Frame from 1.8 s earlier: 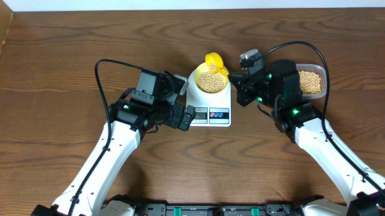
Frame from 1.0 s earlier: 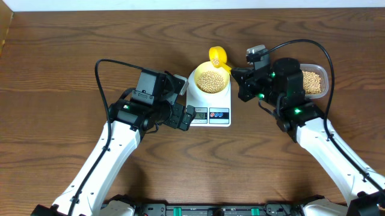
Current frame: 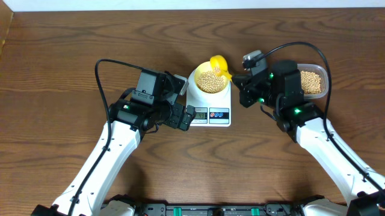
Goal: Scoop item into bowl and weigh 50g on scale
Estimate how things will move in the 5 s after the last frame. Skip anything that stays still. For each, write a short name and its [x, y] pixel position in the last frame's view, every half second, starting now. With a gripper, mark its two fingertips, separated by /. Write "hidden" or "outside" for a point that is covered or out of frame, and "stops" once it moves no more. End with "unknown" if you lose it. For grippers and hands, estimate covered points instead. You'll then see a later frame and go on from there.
yellow measuring scoop: [223, 68] [220, 59] [224, 58] [221, 59] [220, 62] [220, 62] [222, 61] [220, 63] [219, 65] [222, 63] [224, 62]
robot's right gripper: [234, 78]/[234, 78] [231, 70]/[231, 70] [236, 68]/[236, 68] [233, 69]/[233, 69] [232, 72]/[232, 72] [233, 72]/[233, 72] [234, 72]/[234, 72] [232, 77]/[232, 77] [231, 75]/[231, 75] [234, 73]/[234, 73] [236, 72]/[236, 72]

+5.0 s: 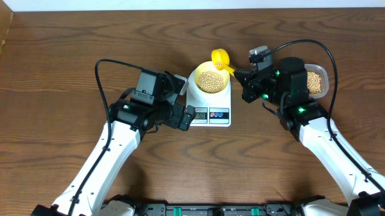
yellow measuring scoop: [224, 62] [229, 58] [275, 67] [312, 75] [308, 80] [305, 85] [303, 88] stops
robot's right gripper: [236, 72]/[236, 72] [241, 67]/[241, 67] [296, 65]/[296, 65] [316, 84]/[316, 84] [310, 87]/[316, 93] [313, 87]/[337, 107] [345, 79]/[375, 99] [346, 103]/[378, 125] [334, 119]/[364, 140] [328, 120]/[360, 139] [316, 122]/[351, 133]

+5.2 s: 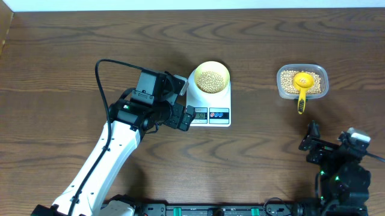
robot's left gripper: [170, 103]/[195, 115] [169, 103]/[195, 115] [169, 103]/[195, 115] [169, 103]/[195, 115] [169, 103]/[195, 115] [169, 103]/[195, 115] [169, 103]/[195, 115] [169, 103]/[195, 115] [169, 103]/[195, 115] [169, 103]/[195, 115] [172, 94]/[197, 106]
robot's right gripper: [312, 122]/[346, 132] [305, 118]/[341, 124] [302, 118]/[338, 122] [296, 120]/[333, 120] [294, 120]/[330, 119] stops

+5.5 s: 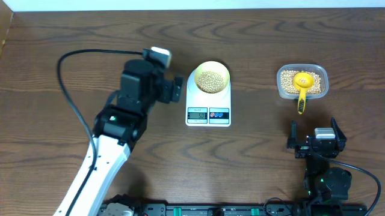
robot's left gripper: [147, 64]/[179, 73] [98, 62]/[134, 60] [92, 90]/[129, 88] [86, 109]/[124, 105] [83, 115]/[120, 110] [84, 120]/[121, 115] [87, 119]/[123, 114] [93, 118]/[127, 113] [102, 124]/[133, 119] stops

